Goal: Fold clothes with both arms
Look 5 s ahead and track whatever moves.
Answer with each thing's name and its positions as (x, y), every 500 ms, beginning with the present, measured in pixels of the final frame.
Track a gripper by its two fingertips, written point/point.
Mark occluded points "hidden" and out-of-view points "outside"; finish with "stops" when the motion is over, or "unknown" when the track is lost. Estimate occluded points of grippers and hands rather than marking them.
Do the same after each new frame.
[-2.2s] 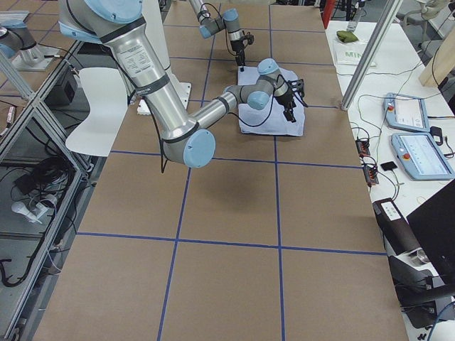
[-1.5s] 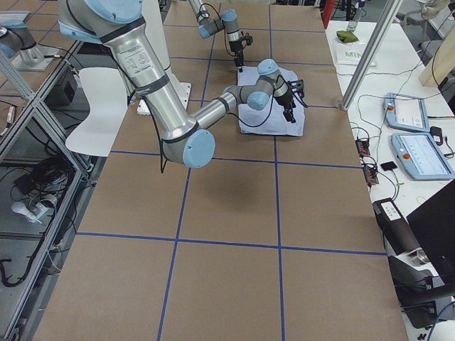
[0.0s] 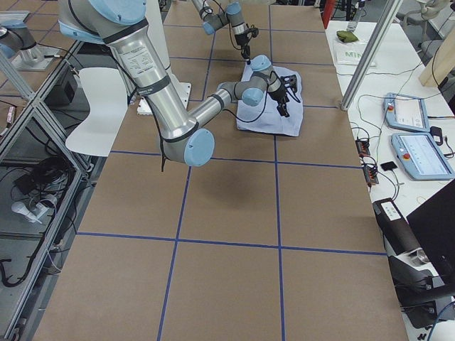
light blue shirt: (270, 99) (277, 97) (283, 94) (290, 92) stops
robot's left gripper: (250, 65)/(250, 65) (277, 57)/(277, 57) (310, 62)/(310, 62) (308, 57)/(307, 62) (302, 53)/(299, 60) (300, 53)/(298, 60) (300, 53)/(297, 61) (299, 53)/(297, 61) (299, 54)/(297, 62) (298, 55)/(296, 62) (295, 53)/(293, 60)
robot's right gripper: (288, 103)/(288, 116) (284, 100)/(284, 114) (282, 98)/(282, 112) (280, 98)/(278, 111) (267, 99)/(262, 111) (256, 99)/(250, 111) (257, 102)/(250, 114) (259, 106)/(253, 118) (261, 107)/(255, 117) (261, 109)/(259, 112) (261, 106)/(260, 106)

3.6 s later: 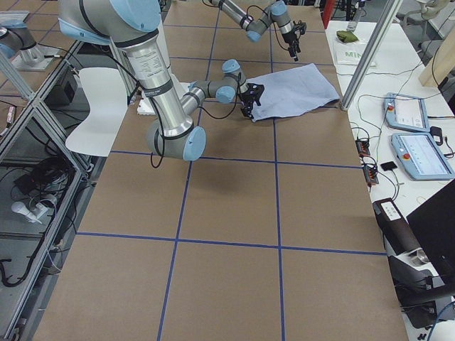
robot's left gripper: (299, 54)/(297, 61) (299, 54)/(296, 62) (298, 55)/(296, 62) (293, 52)/(291, 59) (261, 58)/(260, 61) (243, 72)/(247, 73) (237, 80)/(240, 80) (233, 84)/(236, 84) (233, 86)/(236, 86) (235, 89)/(237, 89) (237, 85)/(237, 85)
robot's right gripper: (259, 106)/(253, 118) (261, 107)/(256, 116) (260, 110)/(259, 111) (260, 105)/(260, 105) stops

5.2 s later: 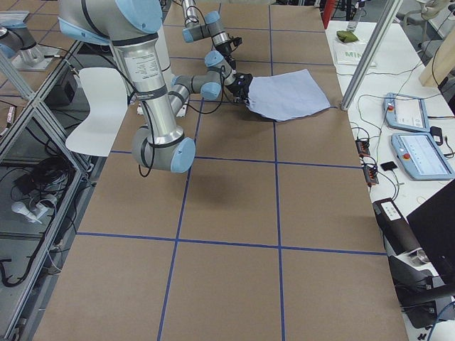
light blue shirt: (282, 94) (263, 97) (245, 100) (239, 101) (243, 102) (245, 102) (248, 102) stops
robot's left gripper: (235, 79)/(235, 79) (219, 61)/(219, 61) (214, 53)/(214, 53) (224, 61)/(224, 61) (242, 64)/(242, 64) (257, 72)/(257, 72) (263, 80)/(263, 80) (269, 75)/(270, 76) (272, 57)/(271, 62) stops
robot's right gripper: (249, 102)/(249, 102) (219, 89)/(219, 90) (210, 83)/(210, 83) (229, 86)/(229, 86) (246, 91)/(246, 91) (258, 96)/(257, 97) (266, 101)/(265, 102) (271, 95)/(268, 103) (264, 86)/(261, 98) (253, 94)/(252, 104) (274, 102)/(273, 111)

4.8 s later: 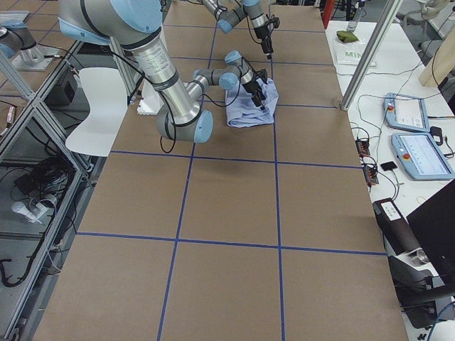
robot's left gripper: (272, 54)/(270, 60) (272, 54)/(270, 60) (268, 50)/(266, 55) (260, 26)/(255, 32) outside/(262, 4) outside outside outside stops
robot's right gripper: (264, 100)/(263, 109) (287, 105)/(287, 113) (290, 99)/(290, 109) (278, 108)/(283, 120) (260, 153)/(271, 169) (221, 200)/(226, 225) (215, 214)/(217, 241) (220, 216)/(220, 241) (220, 216)/(220, 241) (220, 216)/(220, 240) (218, 220)/(217, 244)

